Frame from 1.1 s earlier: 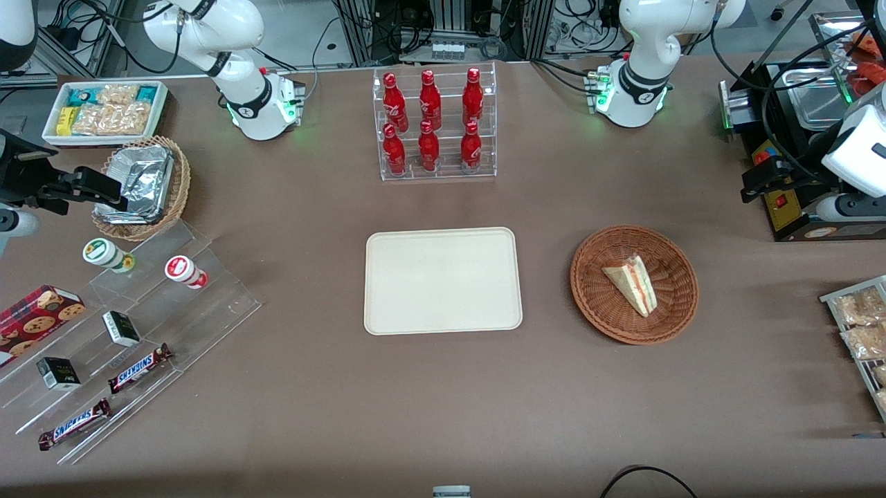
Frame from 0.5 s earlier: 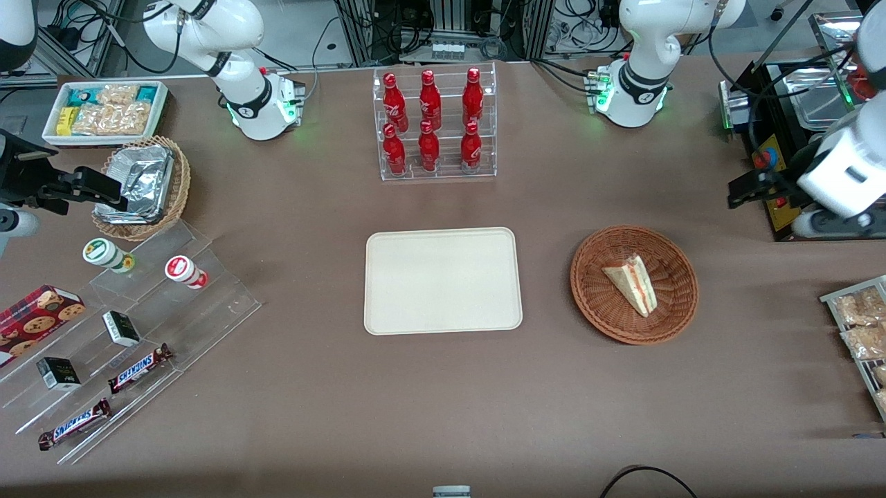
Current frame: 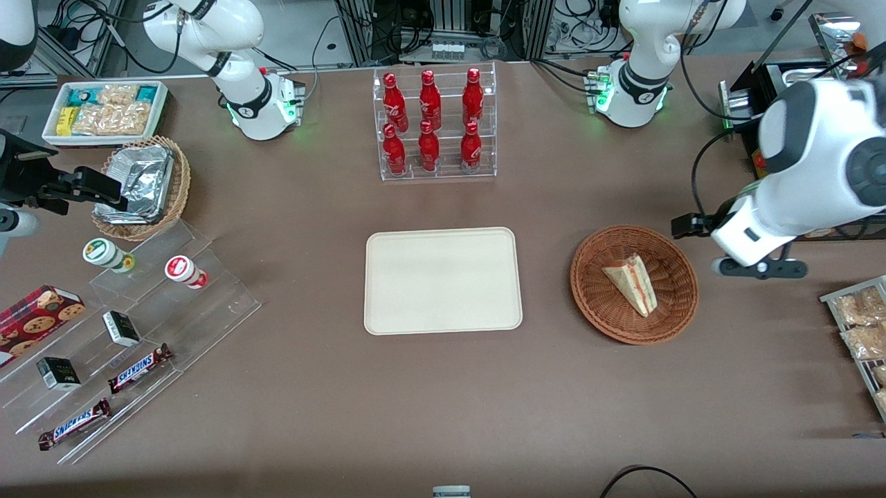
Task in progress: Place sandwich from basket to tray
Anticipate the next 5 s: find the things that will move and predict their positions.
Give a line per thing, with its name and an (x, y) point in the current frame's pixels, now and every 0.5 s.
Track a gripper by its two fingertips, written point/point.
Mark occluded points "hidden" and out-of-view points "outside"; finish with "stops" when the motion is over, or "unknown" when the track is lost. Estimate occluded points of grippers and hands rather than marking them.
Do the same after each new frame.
triangular sandwich: (633, 284) (633, 284) (633, 284) (633, 284) (633, 284) (626, 284) (607, 286) (589, 287) (537, 286) (475, 283) (447, 283)
gripper: (677, 234)/(725, 235) (653, 251)/(695, 249) (629, 270)/(663, 253) (625, 279)/(654, 256) (620, 284)/(646, 260) (614, 284)/(636, 263) (629, 273)/(639, 265) (616, 271)/(623, 268) (529, 267)/(537, 265) (469, 267)/(477, 265) (439, 265)/(446, 264)

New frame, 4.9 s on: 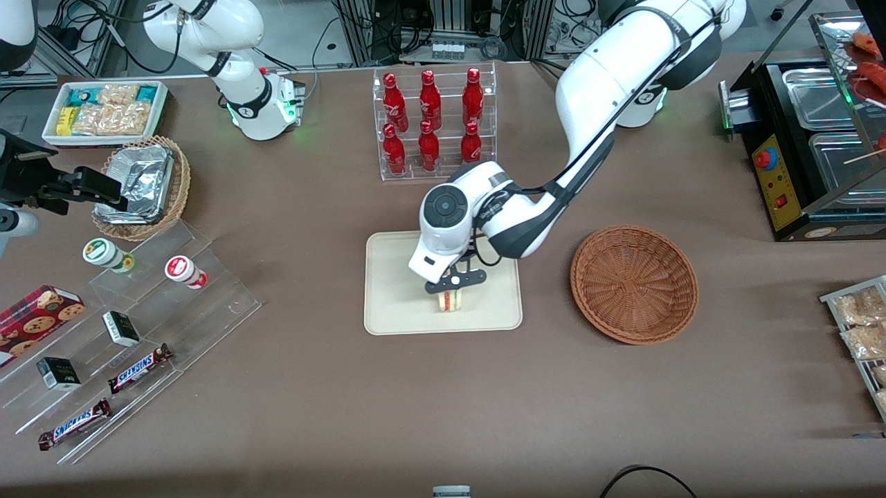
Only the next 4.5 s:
gripper: (444, 266)/(451, 264) (437, 269)/(445, 267) (433, 273)/(447, 270) (419, 278)/(455, 270) (418, 270)/(458, 261) (419, 271)/(461, 261) (479, 285)/(523, 275) (545, 273)/(591, 266) (613, 247)/(662, 248) (708, 213)/(761, 218)

